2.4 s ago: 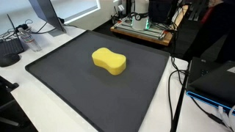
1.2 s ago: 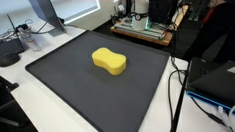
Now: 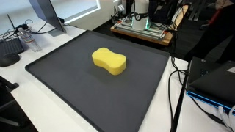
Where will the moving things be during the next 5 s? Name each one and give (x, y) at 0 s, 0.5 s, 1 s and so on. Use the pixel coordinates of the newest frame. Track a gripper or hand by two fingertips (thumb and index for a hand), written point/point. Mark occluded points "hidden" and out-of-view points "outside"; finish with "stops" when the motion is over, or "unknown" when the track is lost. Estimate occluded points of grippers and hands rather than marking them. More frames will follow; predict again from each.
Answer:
operator's hand: outside outside (209, 11)/(203, 20) (189, 6)/(185, 13) outside outside outside outside outside outside outside
gripper: (131, 5)/(151, 15) (127, 24)/(146, 36) (111, 44)/(130, 53) (100, 54)/(114, 61) (91, 54)/(100, 61) (89, 50)/(96, 58) (86, 49)/(92, 56) (79, 46)/(81, 52) (81, 46)/(80, 51) (86, 46)/(83, 49) (90, 44)/(85, 44)

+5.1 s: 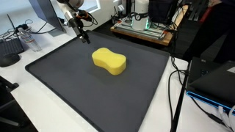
gripper: (90, 43)/(86, 43) (93, 39)/(91, 37) (96, 34)/(97, 31) (98, 31)/(103, 30) (105, 33)/(111, 35) (107, 33)/(115, 36) (107, 32)/(116, 36) (111, 30)/(122, 33) (124, 20)/(138, 24) (129, 14)/(144, 20) (128, 14)/(144, 20)

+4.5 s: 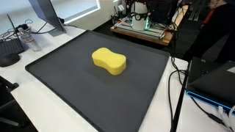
operator's hand: outside outside outside outside (224, 4)/(217, 5) (211, 2)/(207, 8) (207, 1)/(203, 8) (206, 2)/(202, 9) (205, 3)/(201, 10) (207, 2)/(203, 8) (207, 2)/(203, 7)
gripper: (129, 14)/(144, 20) (129, 14)/(144, 19) (128, 17)/(147, 22) (120, 36)/(140, 41) (113, 59)/(132, 59) (112, 70)/(128, 68) (111, 70)/(126, 69) (108, 68)/(123, 67) (109, 68)/(122, 67) (112, 67)/(118, 67) (114, 66)/(116, 66)

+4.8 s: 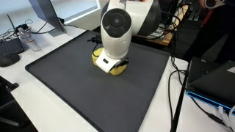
operator's hand: (207, 2)/(203, 8) (207, 1)/(203, 6) (206, 1)/(201, 5) (204, 1)/(199, 4) outside outside outside outside outside outside outside
gripper: (114, 67)/(116, 67) (115, 66)/(117, 66) (115, 66)/(117, 65) (114, 65)/(116, 65) (112, 65)/(117, 65) (108, 65)/(121, 65) (107, 64)/(122, 64) (105, 59)/(120, 60) (102, 48)/(117, 52) (107, 33)/(121, 39) (116, 16)/(131, 25)

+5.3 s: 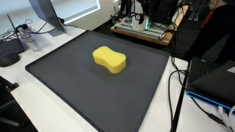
operator's hand: outside outside outside outside (215, 3)/(211, 10) (201, 5)/(195, 11) (193, 7)/(187, 14) (187, 7)/(187, 16) (184, 5)/(187, 14) outside outside
gripper: (122, 11)/(139, 23) (132, 25)/(149, 39) (133, 38)/(148, 53) (133, 47)/(145, 62) (116, 50)/(130, 64) (98, 57)/(113, 66) (94, 56)/(108, 62) (96, 54)/(109, 57) (93, 54)/(102, 59) (87, 55)/(93, 63) (77, 57)/(83, 66)

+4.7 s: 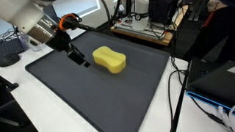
gripper: (84, 57)/(89, 65) (74, 56)/(81, 65) (67, 56)/(75, 64) (69, 49)/(77, 56) (80, 39)/(92, 44) (98, 30)/(111, 34) (115, 22)/(128, 26) (118, 14)/(133, 17) (119, 12)/(134, 16) (118, 13)/(133, 16) (107, 22)/(121, 22)

